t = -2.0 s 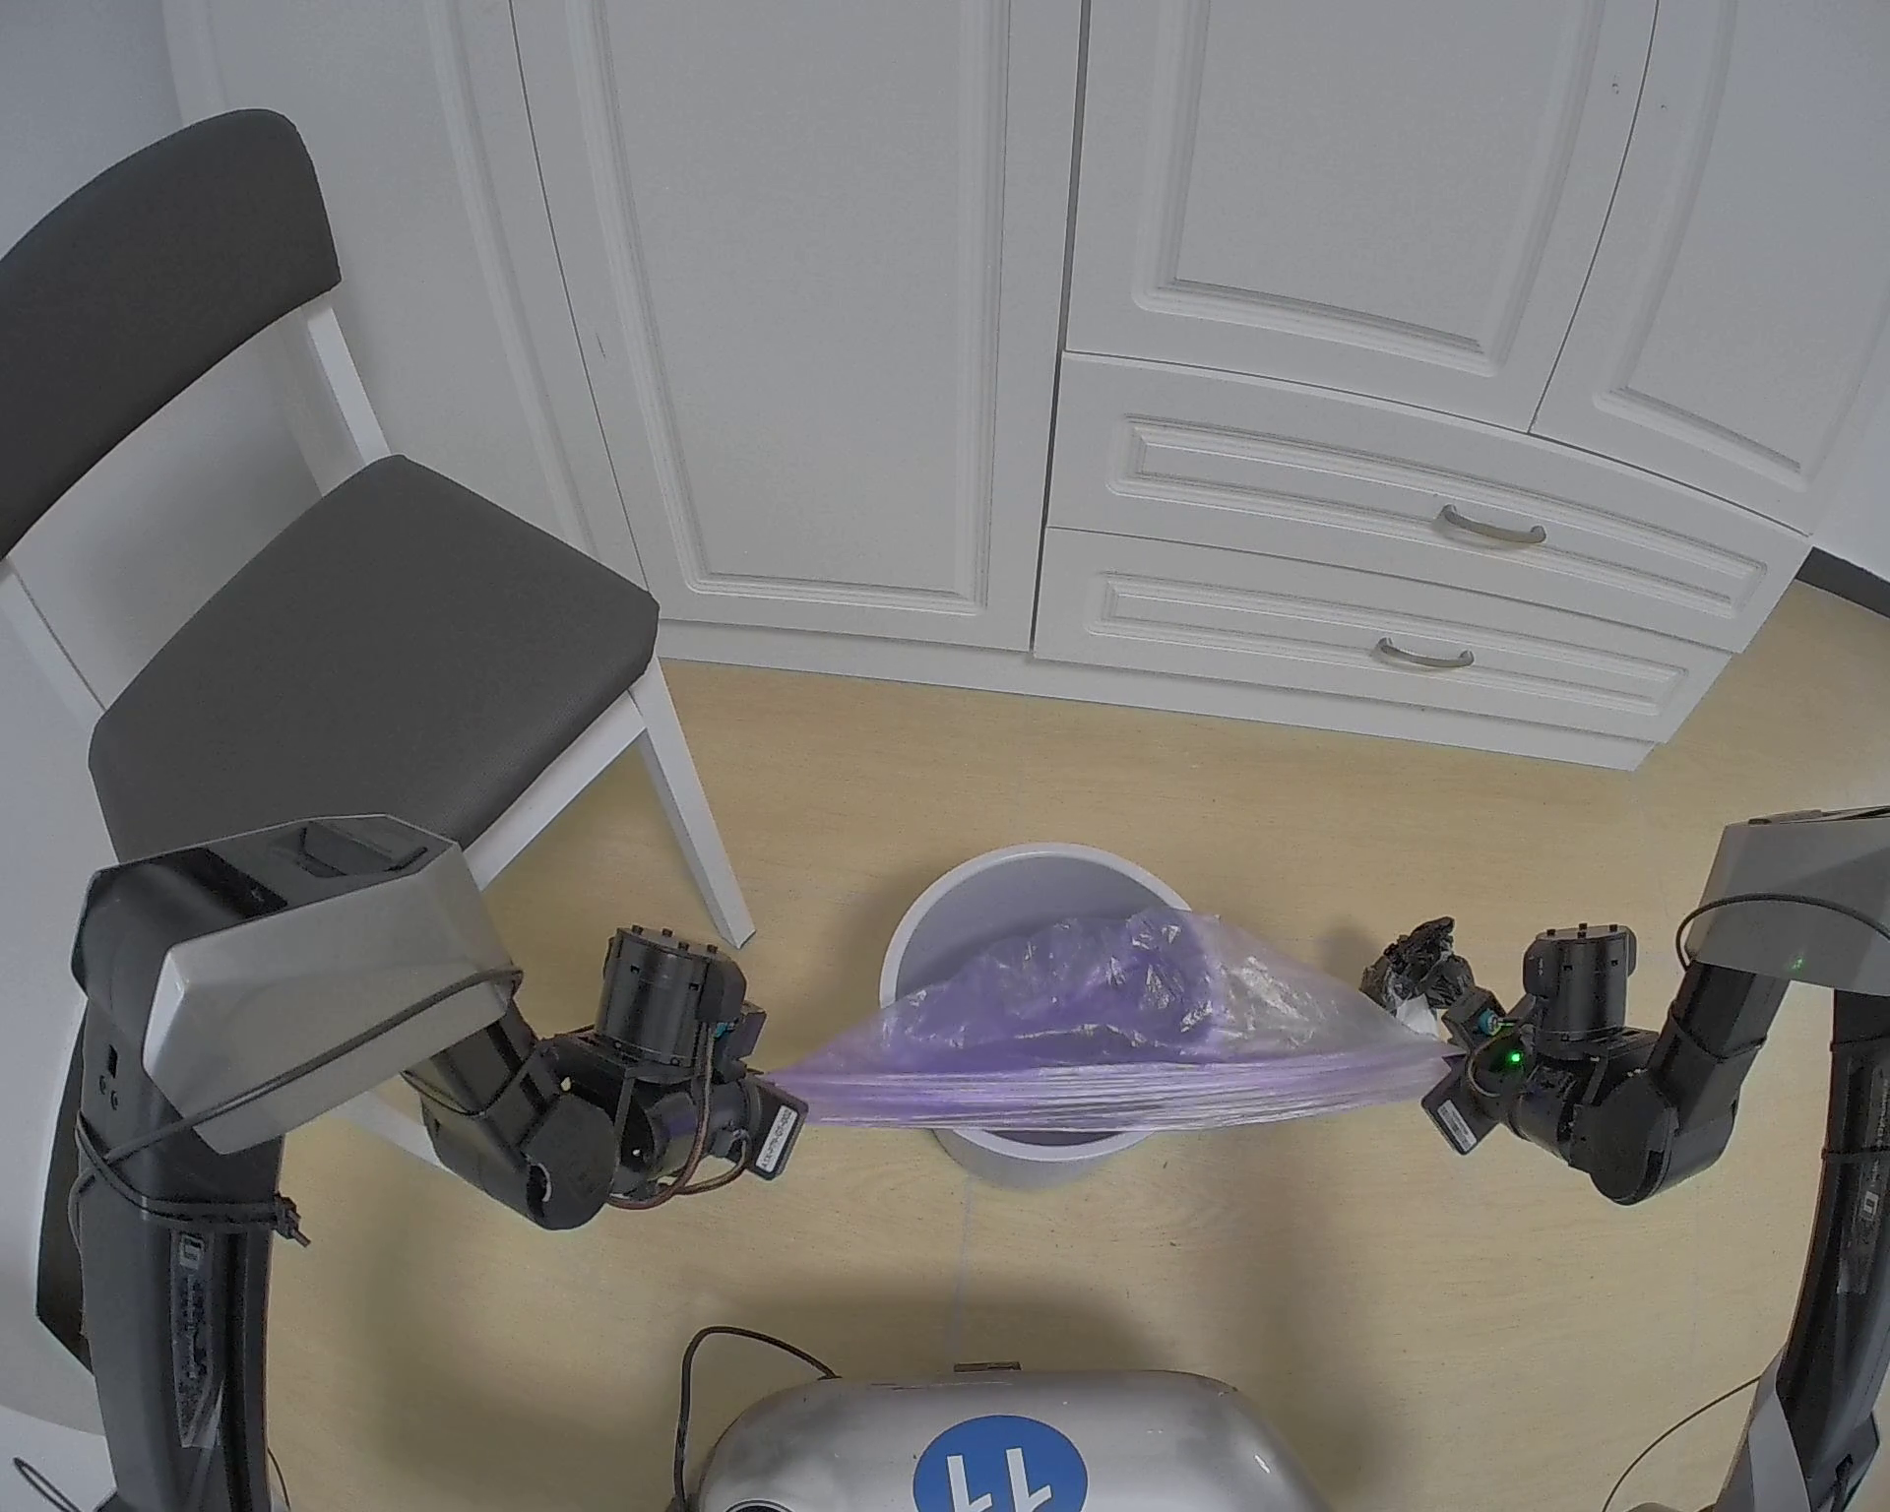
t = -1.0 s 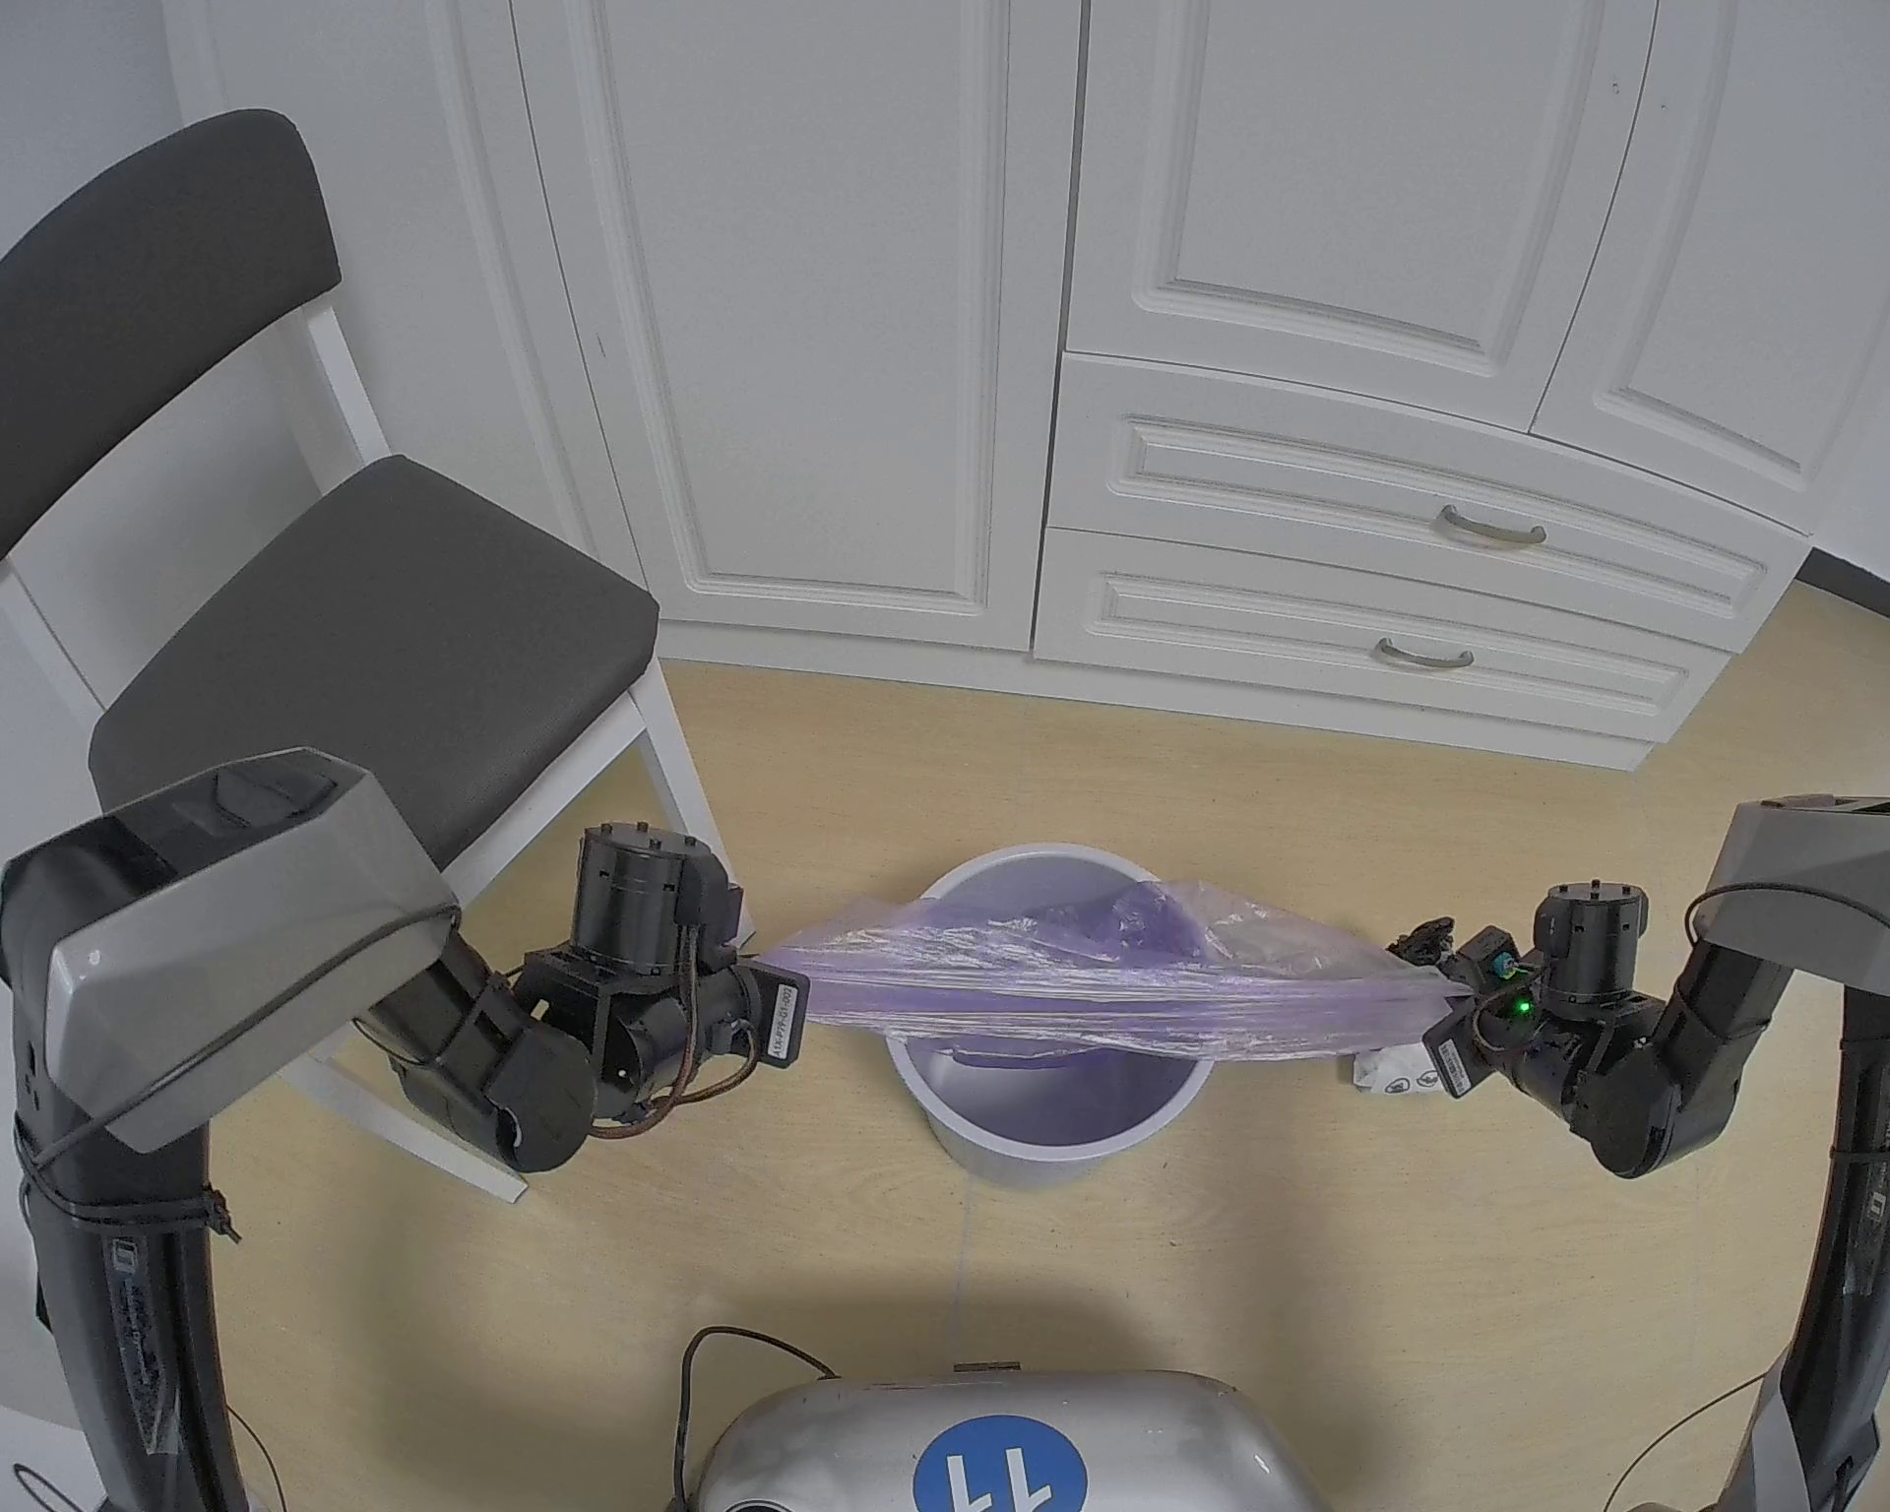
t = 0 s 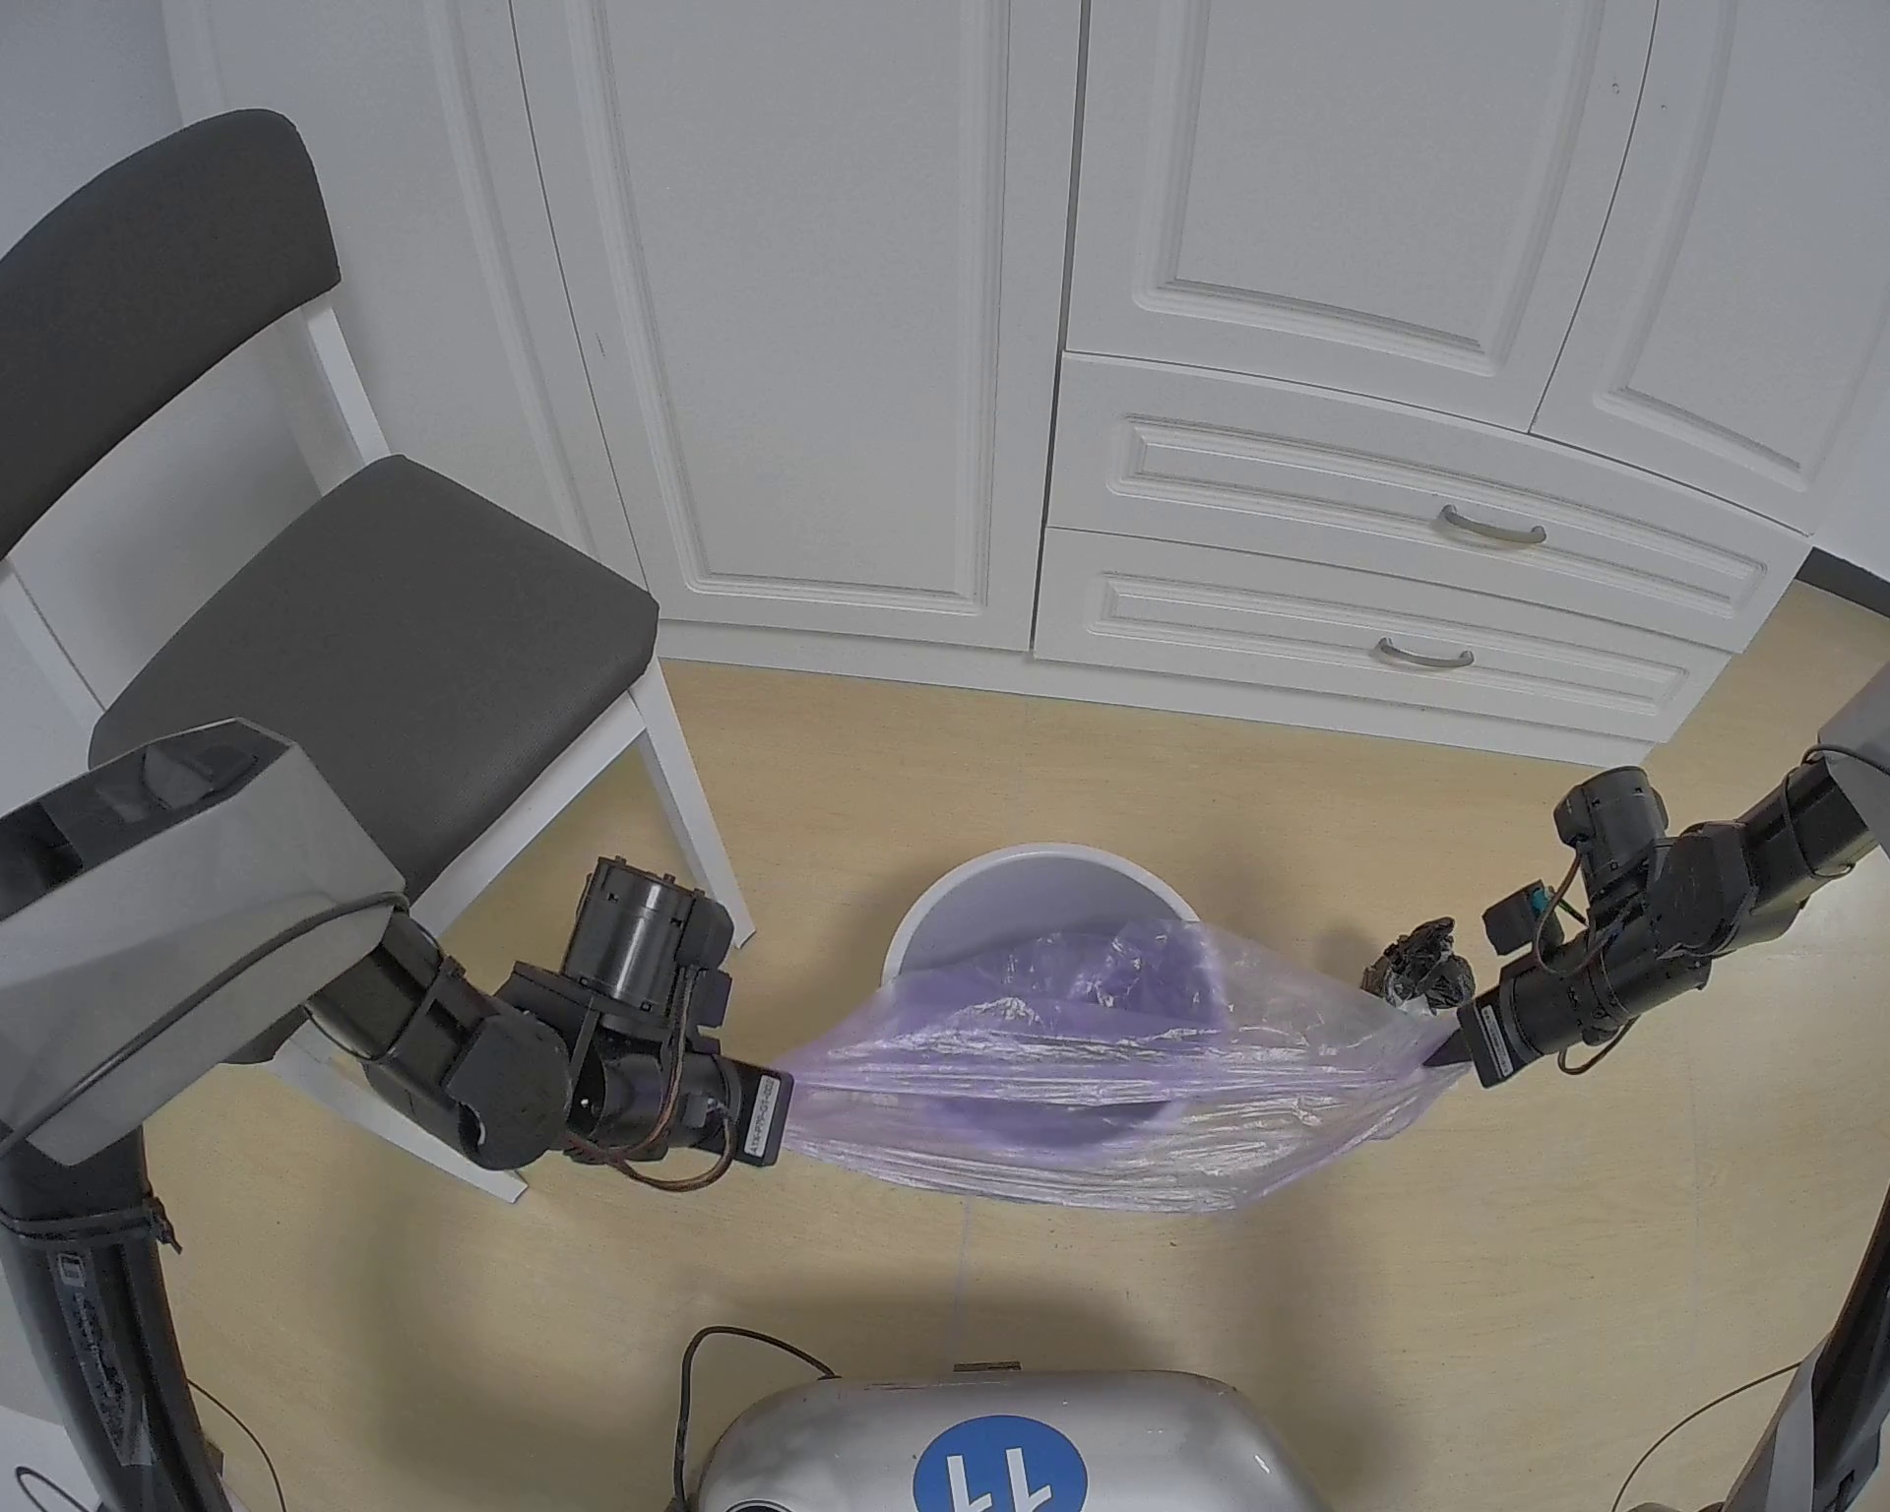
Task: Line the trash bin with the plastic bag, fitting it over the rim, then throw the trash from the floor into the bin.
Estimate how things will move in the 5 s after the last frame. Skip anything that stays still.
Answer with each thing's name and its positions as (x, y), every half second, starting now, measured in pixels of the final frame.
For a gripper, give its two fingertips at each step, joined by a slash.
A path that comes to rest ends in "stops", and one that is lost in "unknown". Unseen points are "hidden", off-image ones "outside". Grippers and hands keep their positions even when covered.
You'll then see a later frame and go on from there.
purple plastic bag: (1110, 1072) (1110, 1075) (1110, 1078) (1110, 1081) (1102, 1077) (1091, 1079) (1082, 1082) (1069, 1081) (1052, 1081) (1045, 1073) (1041, 1064)
robot's left gripper: (747, 1092)/(755, 1095) (734, 1140)/(741, 1143) (772, 1131)/(779, 1133) (775, 1059)/(783, 1060) (749, 1060)/(756, 1061) (748, 1051)/(756, 1051) (785, 1034)/(793, 1035) (784, 990)/(792, 991) (697, 951)/(831, 956) stops
robot's right gripper: (1430, 1061)/(1434, 1059) (1440, 1122)/(1444, 1119) (1411, 1102)/(1415, 1099) (1416, 1121)/(1482, 1039) (1446, 1100)/(1485, 1030) (1479, 1057)/(1513, 997) (1426, 1005)/(1473, 927) (1236, 967)/(1355, 853) (1058, 1136)/(1141, 974) (1008, 1150)/(1083, 1010) (1073, 999)/(1077, 992)

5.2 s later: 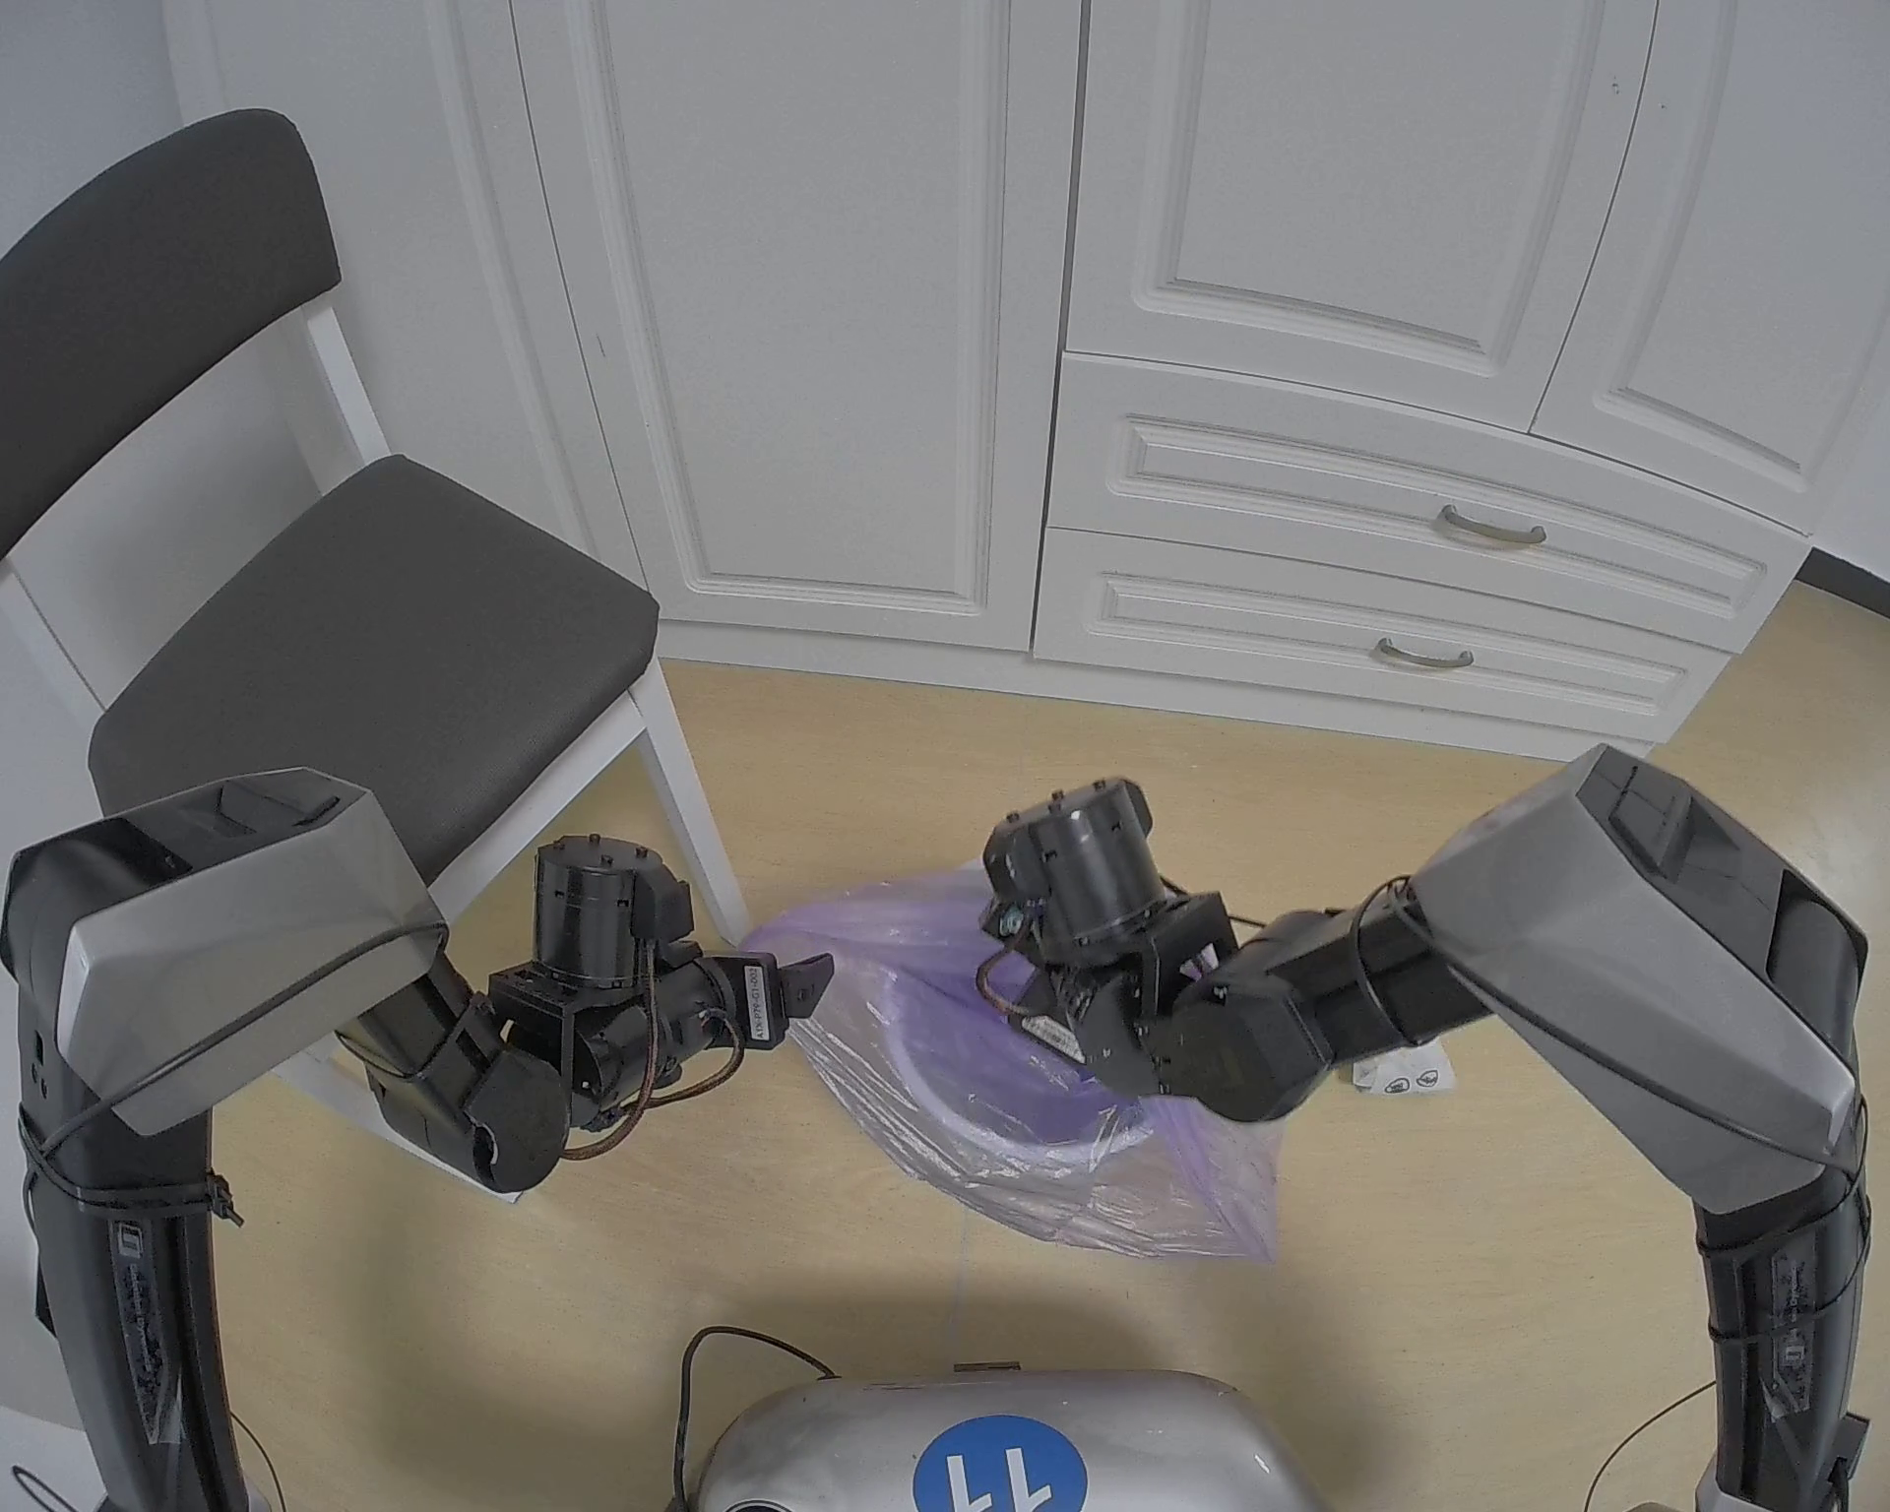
purple plastic bag: (1039, 1060) (1043, 992) (1048, 963) (1033, 977) stops
robot's left gripper: (689, 955)/(821, 960) (696, 970)/(828, 976) (699, 970)/(832, 981) (702, 967)/(836, 980) (706, 966)/(840, 981) (707, 970)/(842, 985) (707, 975)/(841, 990) (706, 974)/(840, 989) (717, 982)/(852, 999) stops
robot's right gripper: (1081, 927)/(1086, 921) (1126, 801)/(1131, 795) (1164, 788)/(1182, 768) (1108, 871)/(1189, 752) (1093, 1009)/(1226, 917) (1114, 1060)/(1248, 998) (1119, 1050)/(1230, 1019) (1194, 989)/(1200, 988) (1279, 917)/(1287, 916) (1218, 901)/(1345, 891) (1164, 882)/(1303, 842)

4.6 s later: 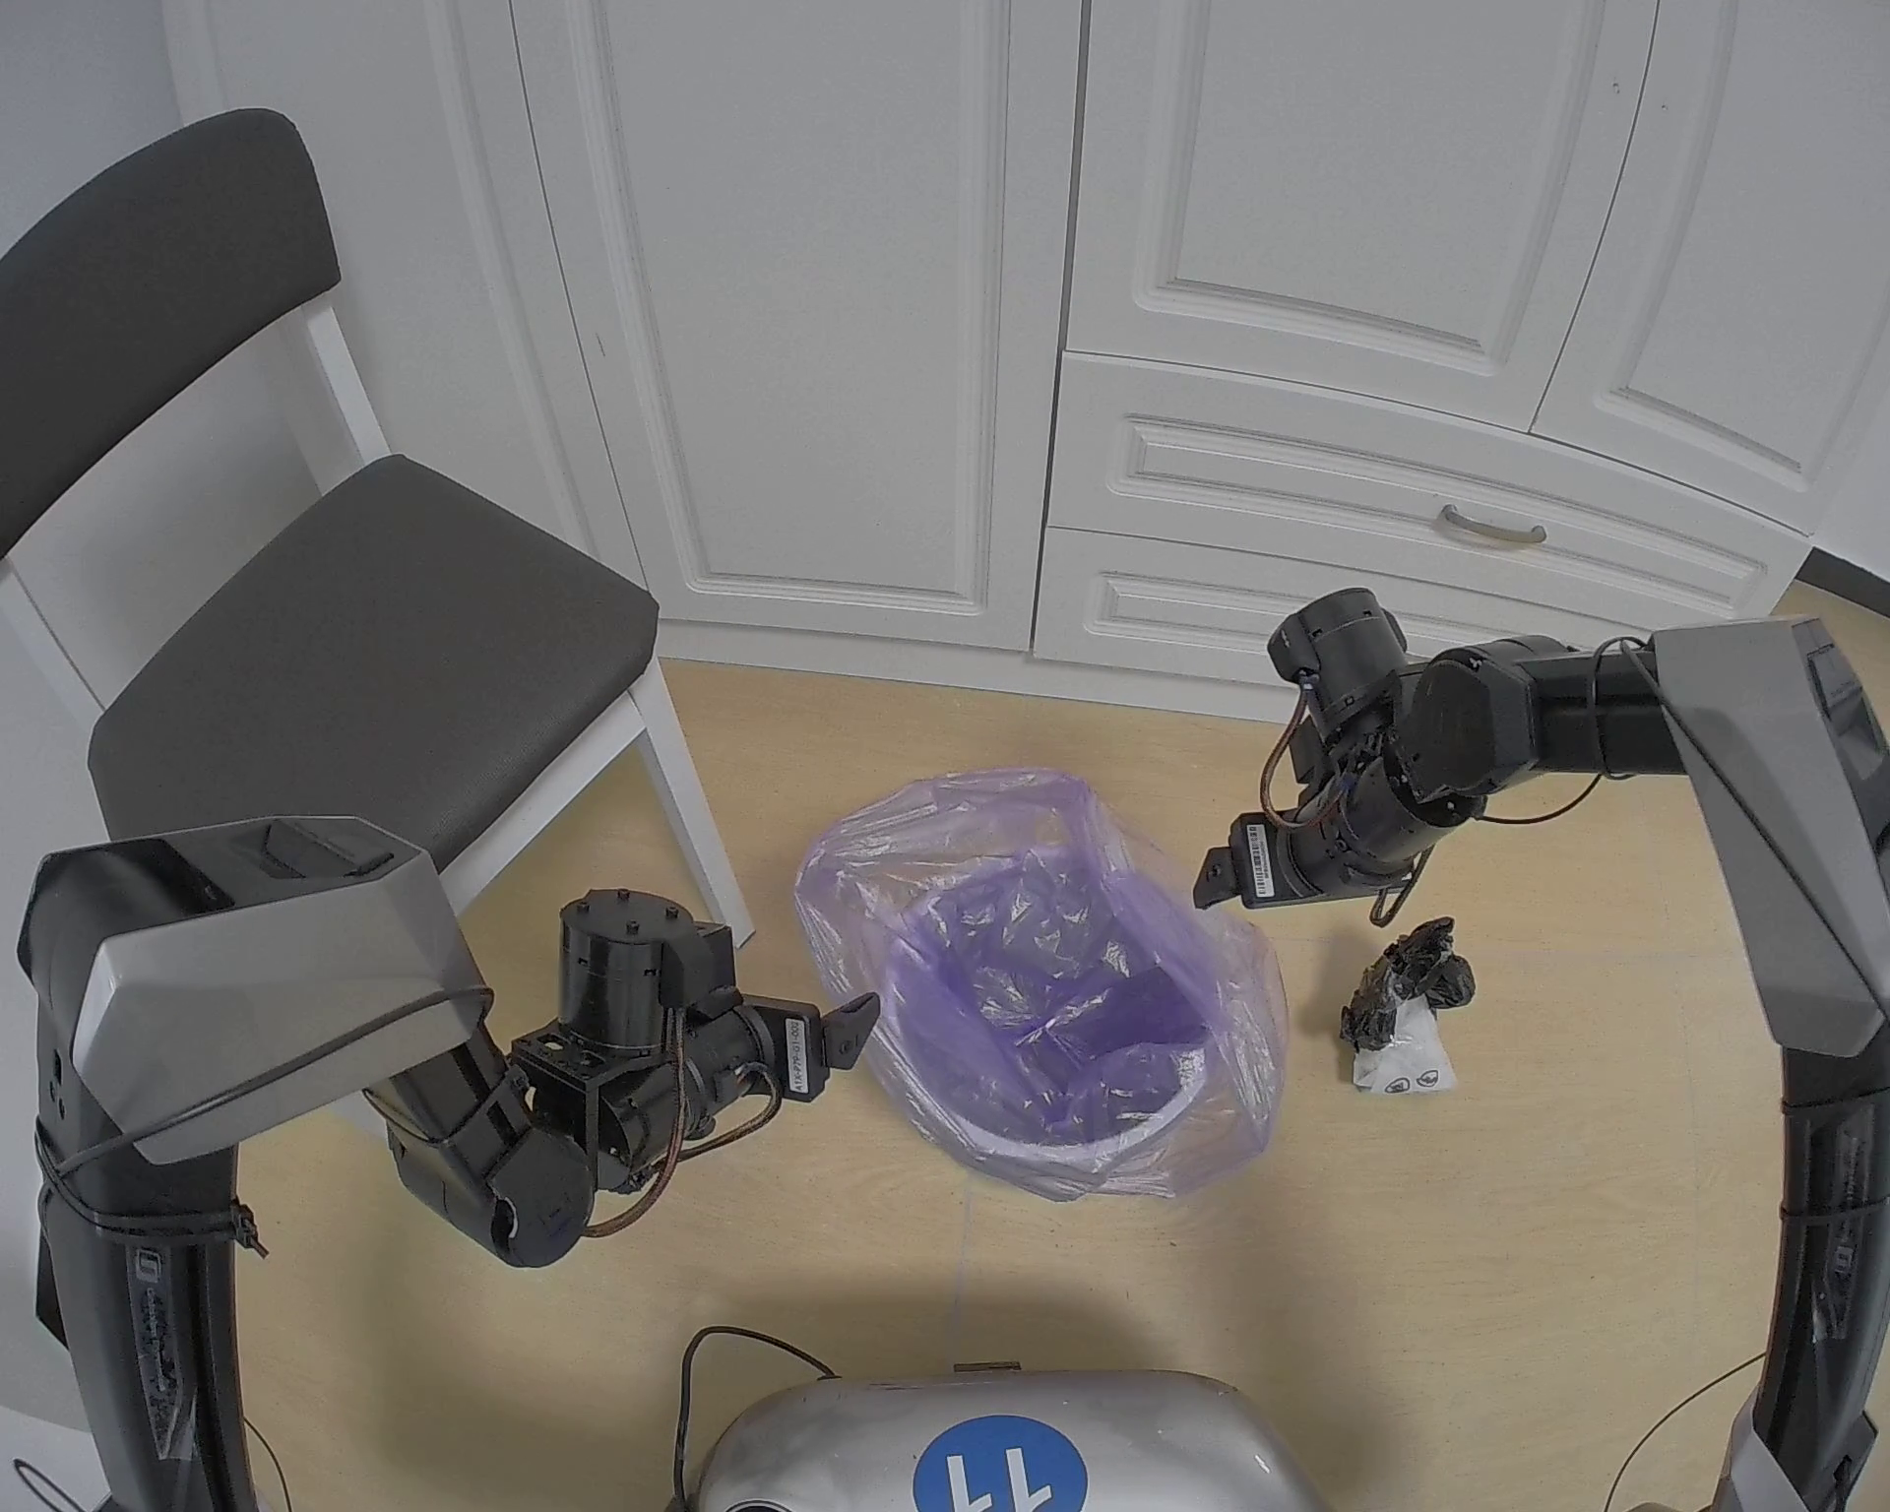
purple plastic bag: (1043, 983) (1043, 986) (1039, 986) (1039, 986) (1045, 974) (1057, 972) (1054, 972) (1054, 975) (1054, 992) (1054, 1007) (1055, 1020)
robot's left gripper: (731, 979)/(868, 998) (706, 965)/(849, 984) (651, 944)/(802, 969) (639, 931)/(791, 955) (640, 930)/(792, 953) (679, 882)/(829, 908) (739, 807)/(879, 830) (737, 822)/(868, 839) (737, 852)/(862, 866) (726, 864)/(853, 882) (717, 938)/(851, 971)
robot's right gripper: (1209, 900)/(1340, 887) (1151, 890)/(1291, 831) (1132, 1050)/(1245, 946) (1224, 953)/(1339, 869) (1267, 854)/(1383, 793) (1261, 837)/(1375, 792) (1238, 843)/(1354, 799) (1236, 825)/(1350, 785) (1247, 855)/(1355, 817) (1243, 858)/(1353, 823) (1267, 925)/(1377, 868)

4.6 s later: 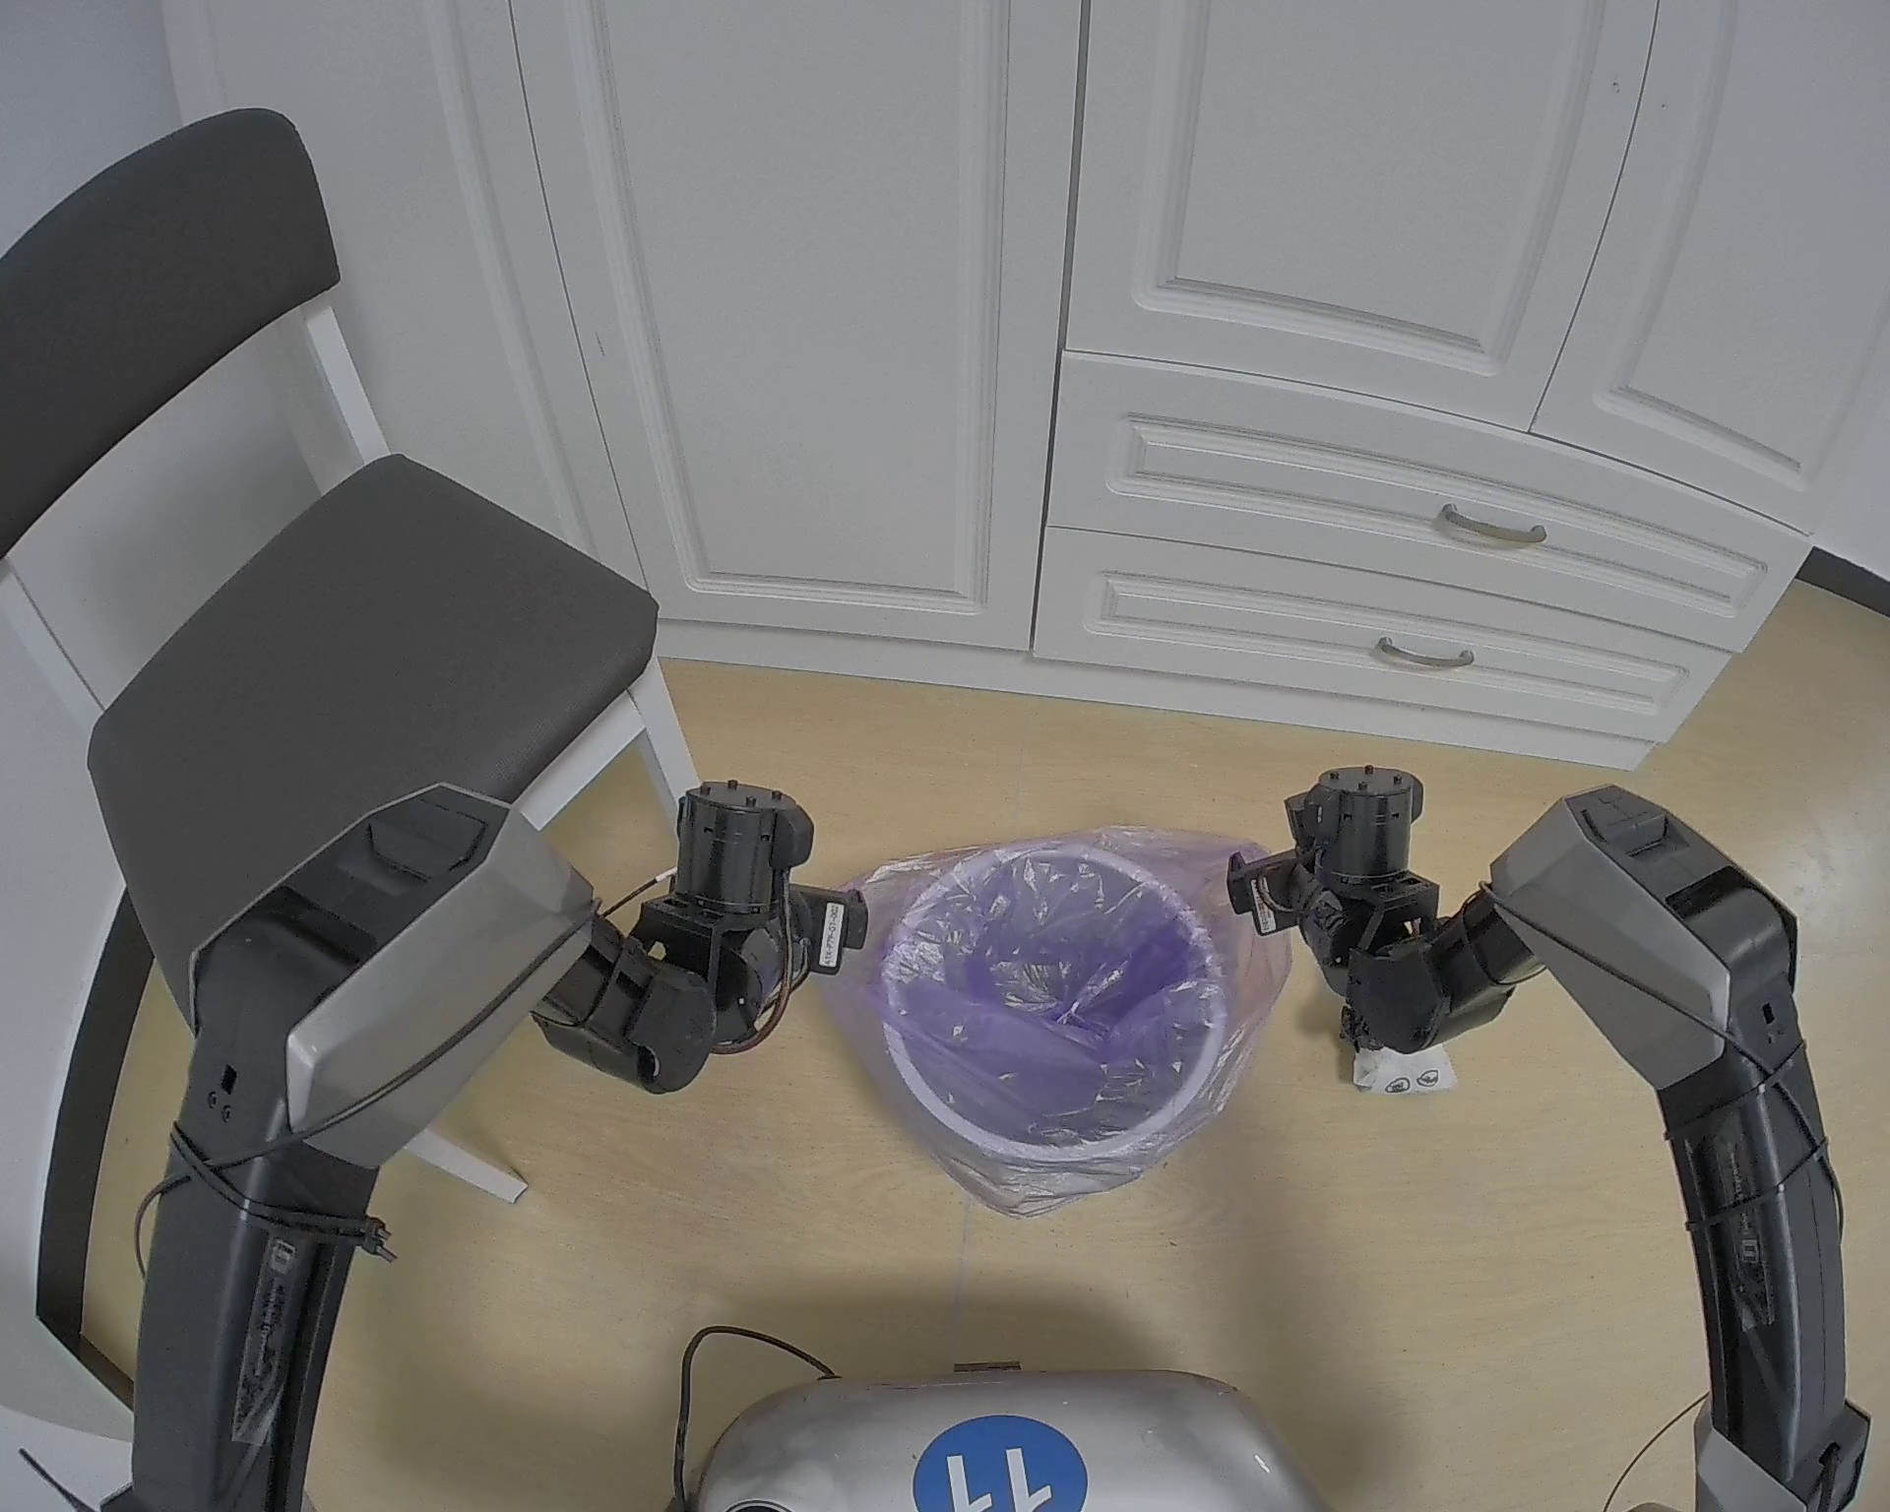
robot's left gripper: (718, 875)/(847, 897) (727, 951)/(859, 983) (738, 1009)/(864, 1045) (710, 1005)/(830, 1037) (706, 983)/(825, 1013) (656, 991)/(784, 1019) (646, 973)/(777, 1000) (618, 990)/(752, 1018) (616, 989)/(750, 1017) (624, 975)/(759, 1001) (645, 983)/(778, 1009)
robot's right gripper: (1243, 859)/(1355, 823) (1276, 937)/(1383, 878) (1248, 1028)/(1347, 966) (1266, 1010)/(1367, 958) (1249, 972)/(1353, 934) (1204, 967)/(1307, 930) (1213, 981)/(1315, 945) (1248, 925)/(1356, 889) (1241, 956)/(1345, 921) (1234, 1029)/(1330, 989) (1234, 1001)/(1331, 972)

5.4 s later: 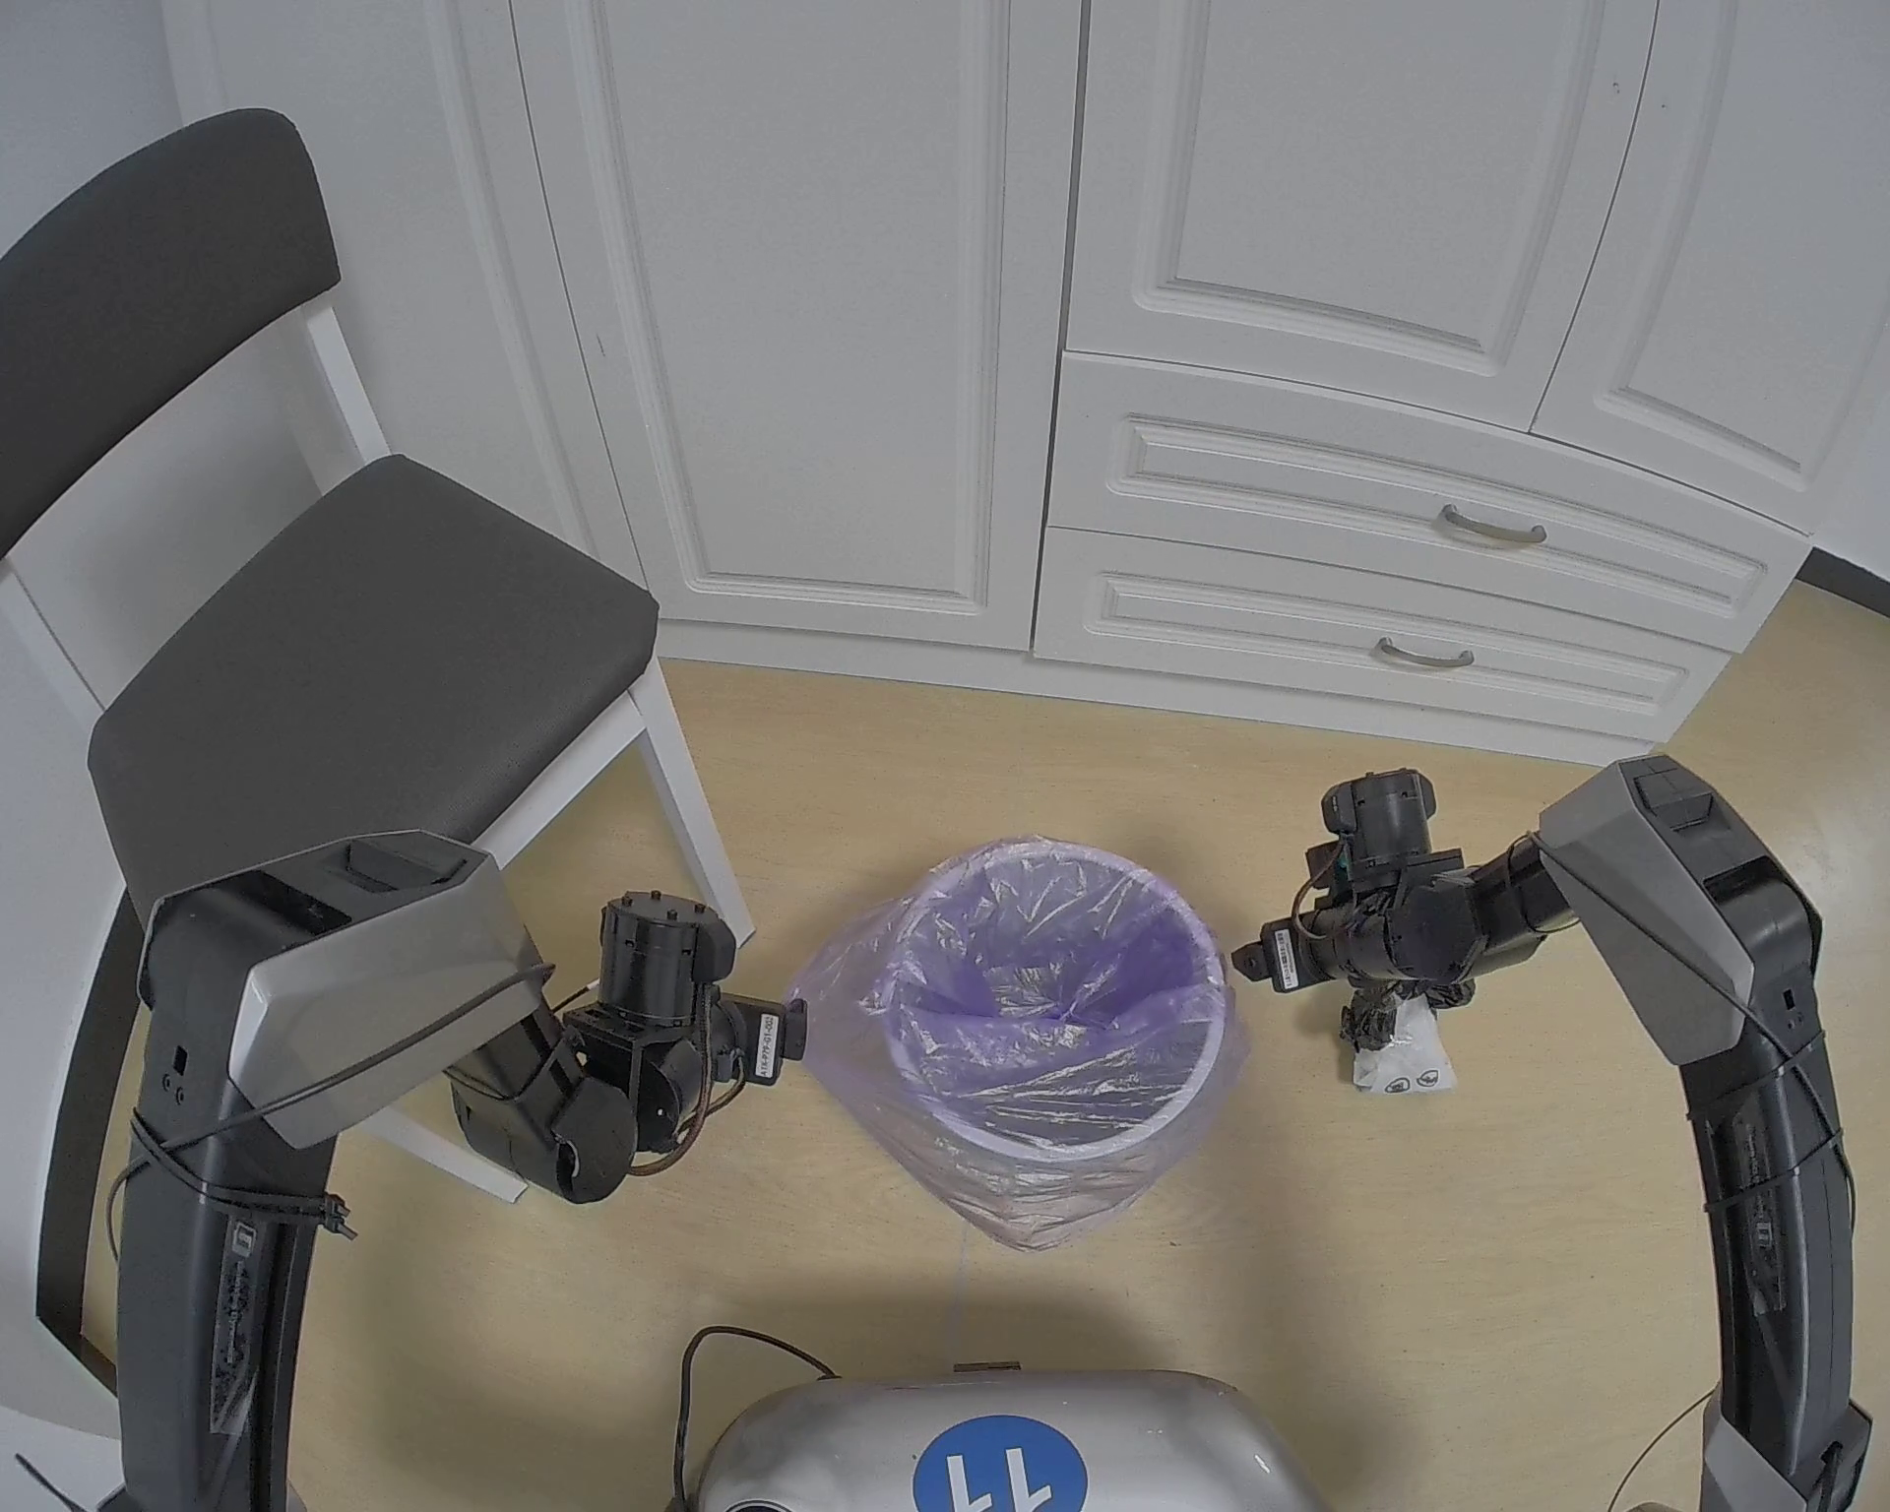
robot's left gripper: (666, 978)/(794, 1003) (713, 978)/(830, 1006) (737, 940)/(847, 973) (730, 941)/(842, 960) (681, 942)/(802, 957) (653, 862)/(774, 864) (553, 760)/(661, 751) (578, 775)/(686, 769) (595, 800)/(703, 795) (659, 834)/(769, 834) (694, 823)/(813, 834)
robot's right gripper: (1243, 960)/(1347, 930) (1201, 919)/(1314, 878) (1178, 913)/(1296, 863) (1175, 915)/(1294, 864) (1098, 943)/(1225, 887) (1020, 947)/(1150, 878) (1023, 1020)/(1138, 939) (1051, 1045)/(1164, 954) (1054, 1040)/(1170, 940) (1053, 1037)/(1169, 944) (1052, 1005)/(1166, 927)

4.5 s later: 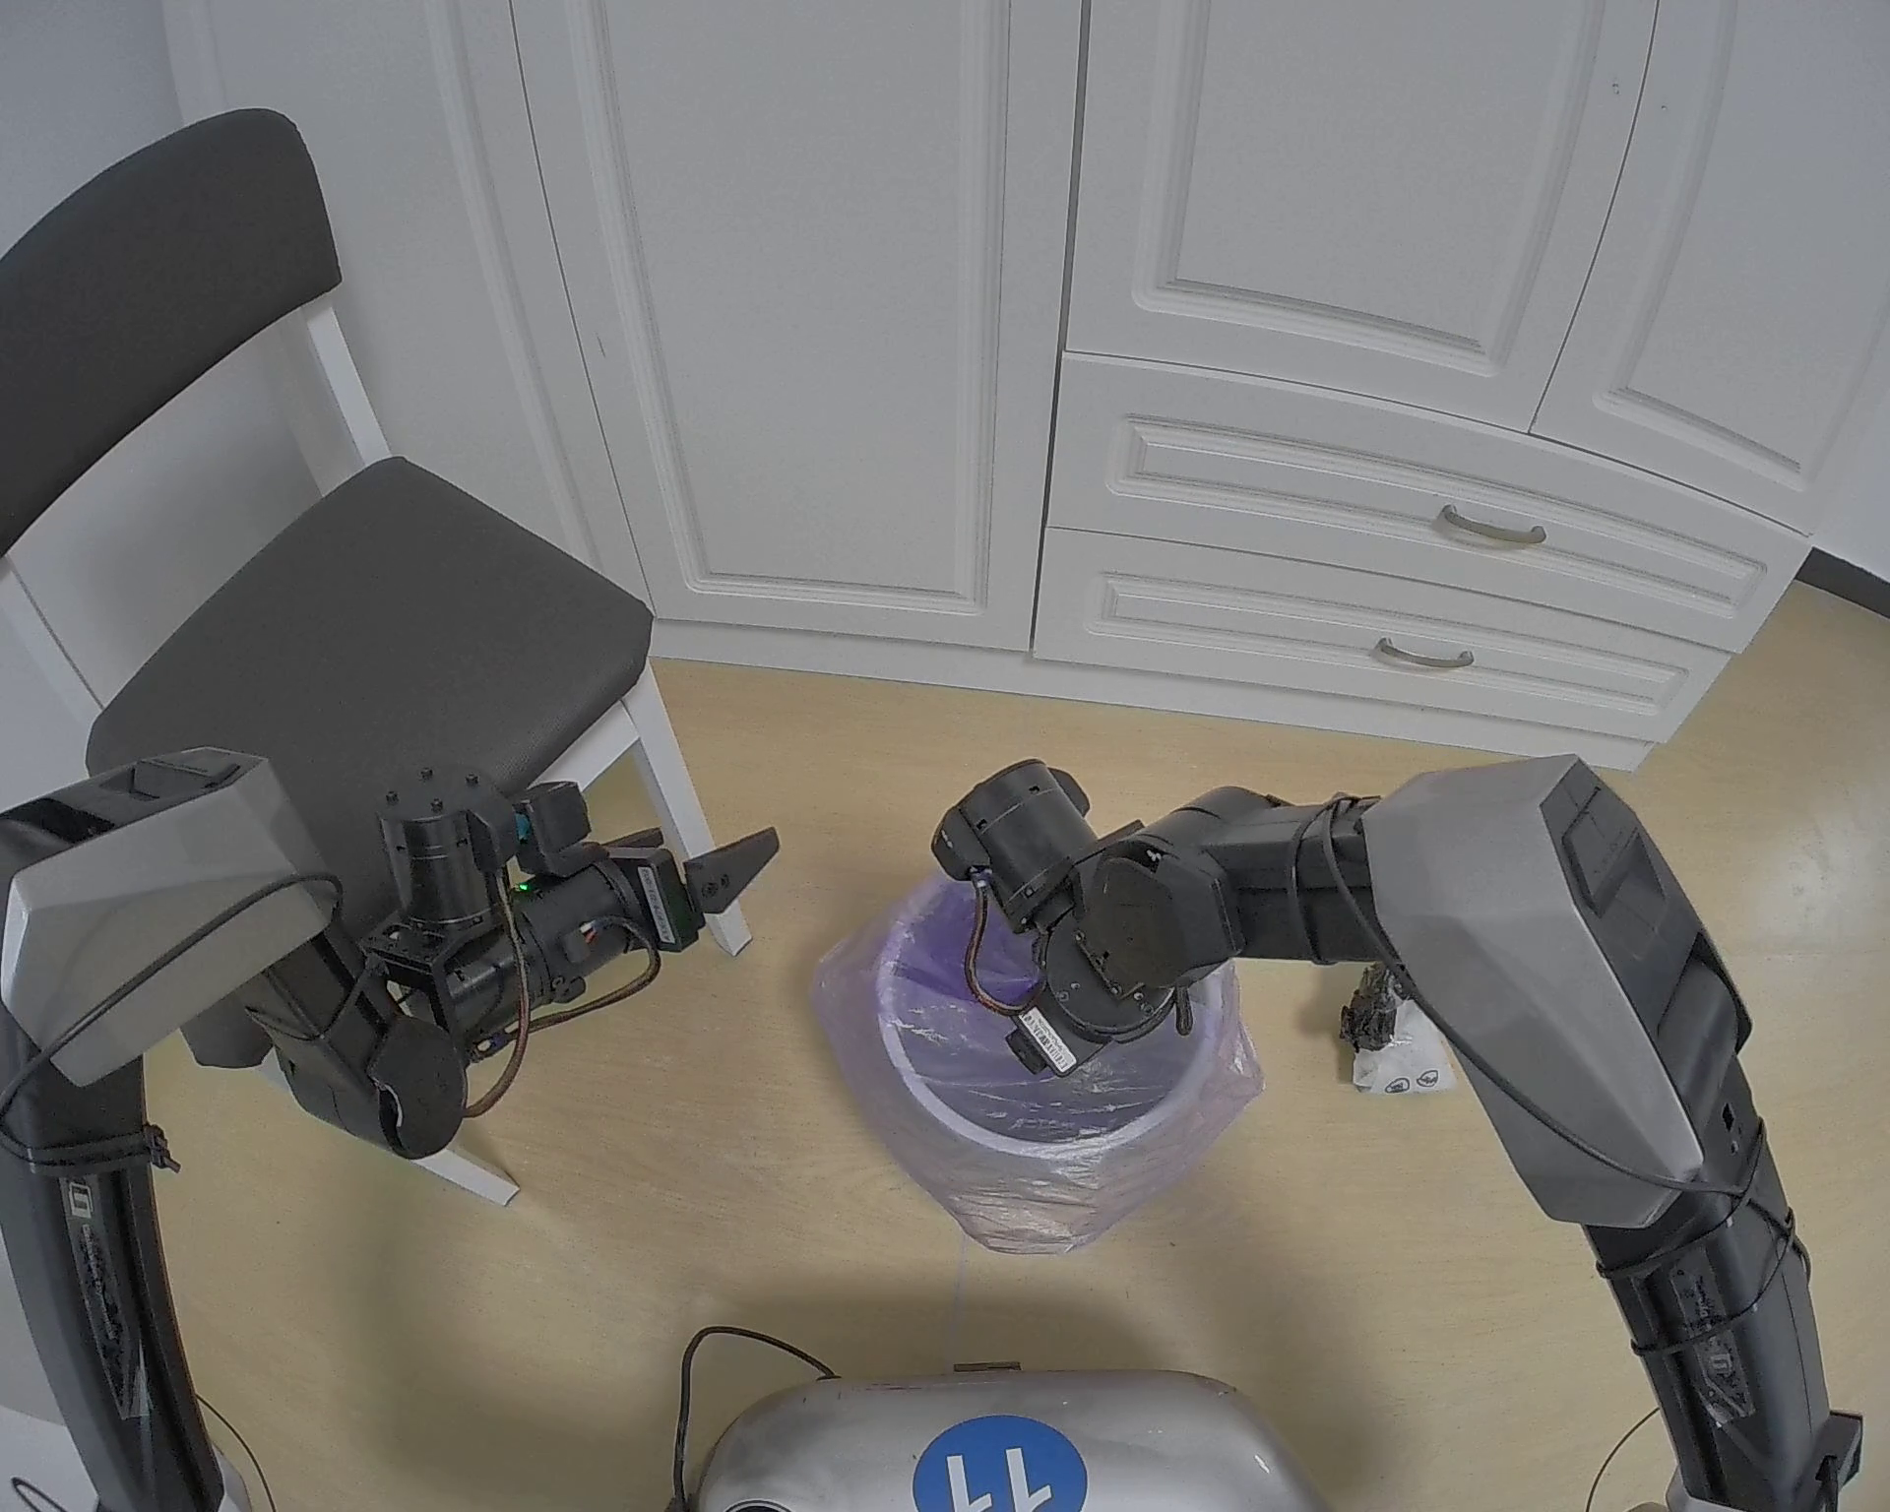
robot's left gripper: (659, 834)/(769, 834) (694, 823)/(813, 834) (678, 785)/(799, 796) (671, 775)/(792, 785) (685, 804)/(807, 819) (697, 831)/(816, 848) (707, 941)/(832, 974) (679, 1005)/(797, 1043) (718, 962)/(827, 1003) (769, 965)/(872, 1008) (791, 990)/(895, 1021)
robot's right gripper: (1053, 1037)/(1169, 944) (1052, 1005)/(1166, 927) (1071, 1128)/(1177, 1032) (1030, 1081)/(1142, 994) (1022, 1023)/(1133, 952) (1012, 962)/(1128, 908) (1030, 1062)/(1142, 992) (1052, 1057)/(1172, 987) (1063, 1051)/(1185, 981) stops

